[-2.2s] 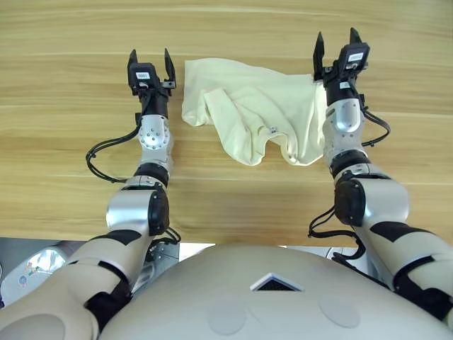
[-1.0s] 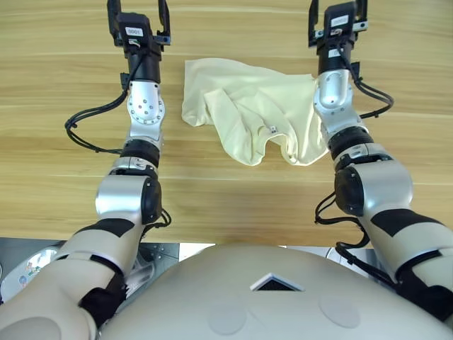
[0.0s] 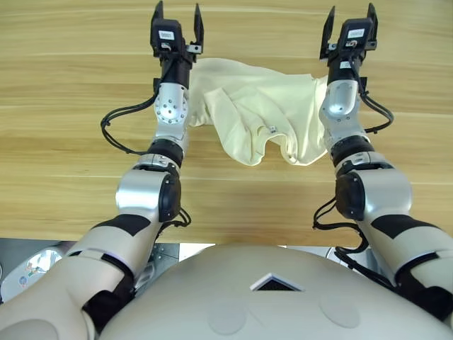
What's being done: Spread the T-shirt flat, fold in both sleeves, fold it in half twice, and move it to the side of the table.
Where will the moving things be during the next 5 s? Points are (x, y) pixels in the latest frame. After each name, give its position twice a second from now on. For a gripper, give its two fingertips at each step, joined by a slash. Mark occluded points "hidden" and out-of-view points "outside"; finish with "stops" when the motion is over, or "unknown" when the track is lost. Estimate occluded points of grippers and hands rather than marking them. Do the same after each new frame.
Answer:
left gripper: (161, 1)/(197, 3) (161, 11)/(197, 13) (153, 29)/(187, 29) (144, 46)/(178, 46) (153, 47)/(187, 51) (157, 55)/(189, 58) (154, 55)/(186, 56) (145, 41)/(179, 43) (171, 101)/(192, 120) (195, 136)/(199, 162) (206, 124)/(204, 150)
right gripper: (334, 6)/(371, 3) (335, 18)/(371, 16) (341, 31)/(377, 29) (348, 44)/(384, 43) (358, 62)/(396, 60) (364, 65)/(400, 65) (357, 65)/(393, 63) (364, 64)/(402, 61) (356, 108)/(388, 92) (337, 157)/(358, 134) (328, 165)/(344, 142)

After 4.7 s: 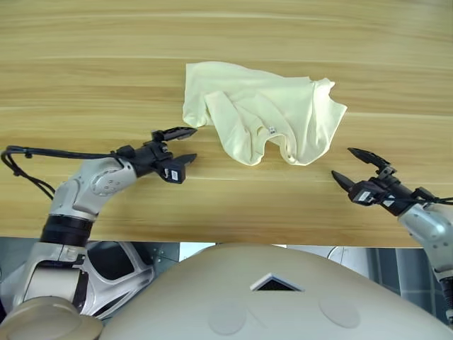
pale yellow T-shirt: (264, 108) (264, 108) (263, 108) (263, 108) (263, 108) (262, 108) (261, 108) (259, 110) (259, 91) (259, 72) (259, 64)
left gripper: (197, 130)/(197, 154) (212, 121)/(209, 146) (226, 112)/(222, 138) (224, 123)/(222, 133) (224, 124)/(222, 129) (224, 123)/(222, 128) (219, 121)/(217, 126) (210, 120)/(208, 125) (185, 77)/(185, 80) (160, 34)/(163, 36) (143, 17)/(147, 17)
right gripper: (331, 171)/(348, 148) (326, 161)/(342, 138) (321, 151)/(336, 127) (329, 152)/(344, 130) (322, 141)/(331, 118) (313, 137)/(316, 113) (314, 132)/(313, 127) (316, 130)/(315, 126) (342, 84)/(343, 81) (368, 37)/(370, 36) (385, 17)/(388, 17)

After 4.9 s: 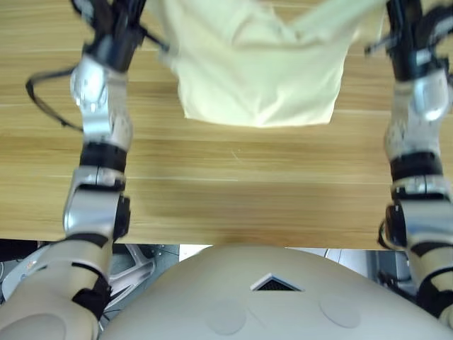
pale yellow T-shirt: (259, 57) (261, 93) (263, 129) (268, 151) (262, 34) (253, 37) (258, 117) (261, 124) (261, 124) (263, 124) (266, 124)
left gripper: (140, 0)/(144, 0) (156, 84)/(159, 85) (172, 167)/(174, 171) (171, 178)/(173, 182) (149, 0)/(152, 0) (172, 30)/(176, 34) (188, 176)/(188, 181) (164, 170)/(175, 182) (120, 115)/(156, 144) (182, 133)/(209, 166) (217, 146)/(238, 181)
right gripper: (389, 0)/(392, 0) (370, 86)/(372, 84) (351, 173)/(351, 169) (369, 169)/(369, 164) (368, 0)/(372, 0) (340, 28)/(343, 23) (306, 183)/(304, 178) (333, 183)/(328, 174) (338, 193)/(351, 171) (344, 160)/(361, 140) (351, 139)/(373, 121)

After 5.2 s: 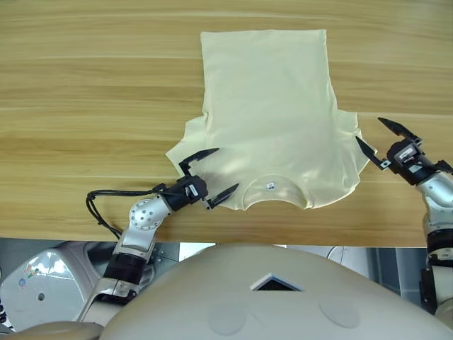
pale yellow T-shirt: (269, 123) (265, 129) (261, 134) (257, 140) stops
left gripper: (219, 148)/(239, 183) (211, 157)/(232, 191) (208, 163)/(229, 197) (203, 170)/(225, 204) (138, 134)/(180, 167) (118, 125)/(159, 157) (138, 141)/(163, 174) (154, 146)/(170, 178) (156, 148)/(168, 182) (153, 150)/(161, 176) (158, 159)/(160, 171)
right gripper: (355, 136)/(378, 118) (361, 143)/(385, 125) (356, 153)/(378, 136) (351, 136)/(376, 116) (336, 124)/(361, 104) (337, 115)/(363, 97) (351, 107)/(378, 90) (355, 105)/(383, 88) (353, 107)/(380, 90) (351, 109)/(379, 94) (351, 112)/(379, 97)

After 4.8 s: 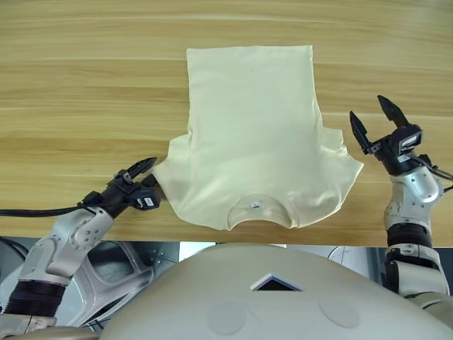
left gripper: (157, 157)/(160, 173) (160, 161)/(159, 167) (178, 159)/(176, 165) (196, 160)/(193, 166) (211, 162)/(211, 172) (191, 142)/(207, 161) (133, 93)/(173, 120) (192, 88)/(215, 121) (188, 80)/(213, 112) (153, 53)/(198, 85) (122, 28)/(185, 61)
right gripper: (350, 110)/(378, 96) (352, 113)/(379, 98) (354, 113)/(382, 98) (354, 114)/(381, 100) (350, 117)/(376, 103) (347, 119)/(374, 105) (347, 120)/(373, 106) (345, 120)/(371, 106) (360, 111)/(389, 97) (353, 138)/(372, 122) (343, 166)/(351, 148)

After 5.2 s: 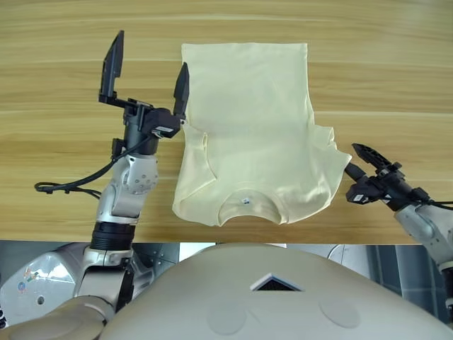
left gripper: (122, 30)/(185, 62) (127, 31)/(188, 63) (129, 33)/(190, 65) (131, 35)/(190, 67) (132, 37)/(190, 69) (134, 41)/(190, 71) (142, 46)/(196, 76) (146, 47)/(198, 76) (146, 48)/(197, 77) (149, 50)/(199, 79) (151, 51)/(201, 79)
right gripper: (344, 163)/(352, 144) (346, 158)/(348, 147) (344, 153)/(344, 147) (339, 149)/(338, 144) (334, 146)/(333, 140) (317, 148)/(315, 143) (302, 154)/(300, 150) (294, 164)/(300, 151) (323, 115)/(346, 93) (286, 120)/(301, 101) (291, 98)/(312, 78)

